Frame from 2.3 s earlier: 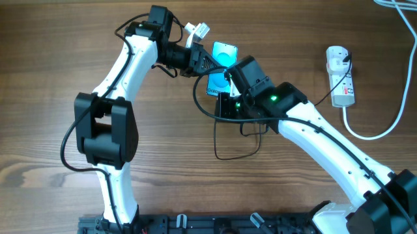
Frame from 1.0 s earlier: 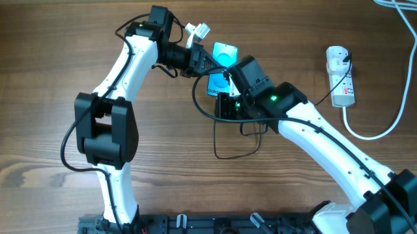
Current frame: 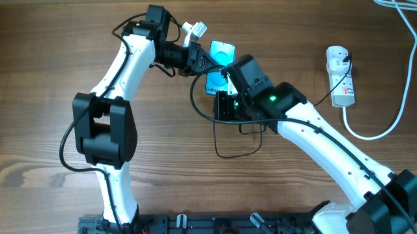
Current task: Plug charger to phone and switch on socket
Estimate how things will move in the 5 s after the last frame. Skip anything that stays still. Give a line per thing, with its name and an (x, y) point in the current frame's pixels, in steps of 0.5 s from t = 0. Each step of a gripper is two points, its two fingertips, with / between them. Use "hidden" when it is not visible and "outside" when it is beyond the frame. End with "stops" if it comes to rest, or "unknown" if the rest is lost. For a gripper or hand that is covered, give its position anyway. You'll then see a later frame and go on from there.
blue-screen Galaxy smartphone: (220, 68) (213, 75) (229, 88) (229, 91) (228, 93) (227, 94) (227, 96) (225, 96) stops
robot's left gripper: (221, 69)/(221, 69) (214, 76)/(214, 76) (229, 89)/(229, 89) (229, 91)/(230, 90) (227, 92)/(229, 91) (226, 93)/(229, 92) (227, 95)/(231, 94) (223, 95)/(229, 94) (218, 96)/(226, 94) (210, 96)/(225, 94) (163, 53)/(194, 43)
robot's right gripper: (216, 108)/(217, 108) (210, 109)/(240, 110) (240, 101)/(270, 112) (238, 95)/(268, 106) (238, 95)/(268, 106) (238, 95)/(268, 106) (238, 95)/(268, 106) (239, 97)/(268, 108) (239, 98)/(268, 108) (241, 100)/(271, 110) (331, 59)/(362, 78)

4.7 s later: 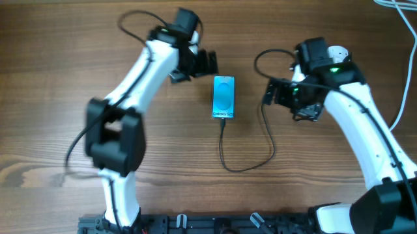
robot's left gripper: (188, 79)/(217, 72) (163, 53)/(194, 43) stops
robot's right gripper: (266, 101)/(296, 112) (375, 47)/(400, 75) (362, 77)/(383, 101) (355, 75)/(374, 98) (351, 75)/(370, 98) (348, 76)/(367, 98) (361, 78)/(381, 105) (325, 90)/(352, 114) (333, 118)/(354, 145) (335, 118)/(351, 148) (304, 114)/(337, 115)

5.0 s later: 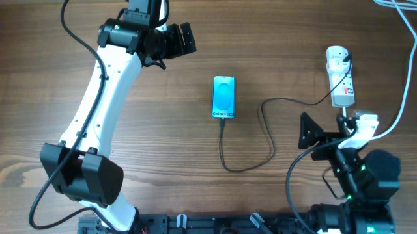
robot's left gripper: (162, 53)/(193, 43) (162, 53)/(193, 43) (162, 53)/(193, 43) (162, 53)/(193, 43) (162, 53)/(193, 43) (162, 53)/(193, 43) (162, 53)/(193, 43) (162, 53)/(193, 43) (143, 68)/(177, 59) (131, 96)/(166, 87) (129, 107)/(162, 110)
robot's right gripper: (304, 114)/(337, 115) (298, 123)/(336, 115) (296, 121)/(333, 114) (300, 119)/(335, 117) stops

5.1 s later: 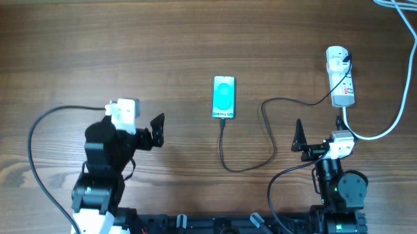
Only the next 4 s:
robot's left gripper: (130, 112)/(162, 116) (125, 124)/(160, 131) (122, 125)/(156, 131) (115, 123)/(149, 125) (107, 125)/(142, 124) stops

